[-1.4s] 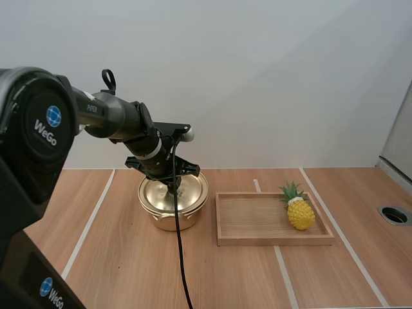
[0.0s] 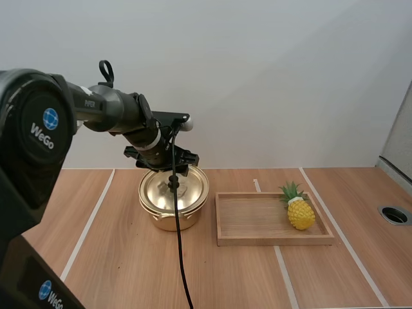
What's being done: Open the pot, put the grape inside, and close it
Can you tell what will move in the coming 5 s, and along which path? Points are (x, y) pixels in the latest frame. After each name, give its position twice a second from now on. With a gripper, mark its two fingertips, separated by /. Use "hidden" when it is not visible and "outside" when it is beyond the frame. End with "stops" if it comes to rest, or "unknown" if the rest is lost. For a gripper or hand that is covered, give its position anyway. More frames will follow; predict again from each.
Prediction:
robot's left gripper: (161, 171)/(188, 174) (147, 108)/(176, 116) outside outside outside (58, 16)/(58, 16) (52, 69)/(52, 69) (37, 91)/(37, 91) (85, 116)/(85, 116) (122, 184)/(122, 184) (112, 210)/(126, 210)
robot's right gripper: outside outside outside outside outside (347, 24)/(347, 24) (344, 82)/(344, 82) (339, 98)/(339, 98) (335, 112)/(335, 112) (310, 179)/(310, 179) (301, 223)/(301, 223)

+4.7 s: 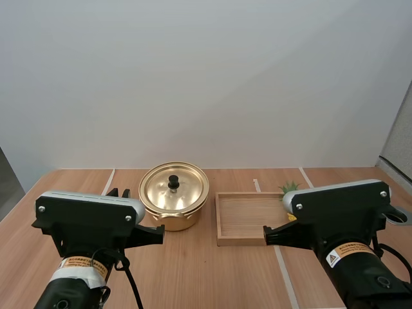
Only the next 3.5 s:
robot's left gripper: (116, 194)/(127, 195) (114, 206)/(125, 206) (120, 216)/(120, 216) (121, 216)/(121, 216) (117, 218)/(117, 218) stops
robot's right gripper: (304, 200)/(304, 200) (300, 224)/(300, 224) (300, 224)/(300, 224) (300, 224)/(300, 224) (299, 225)/(299, 225) (297, 230)/(297, 230) stops

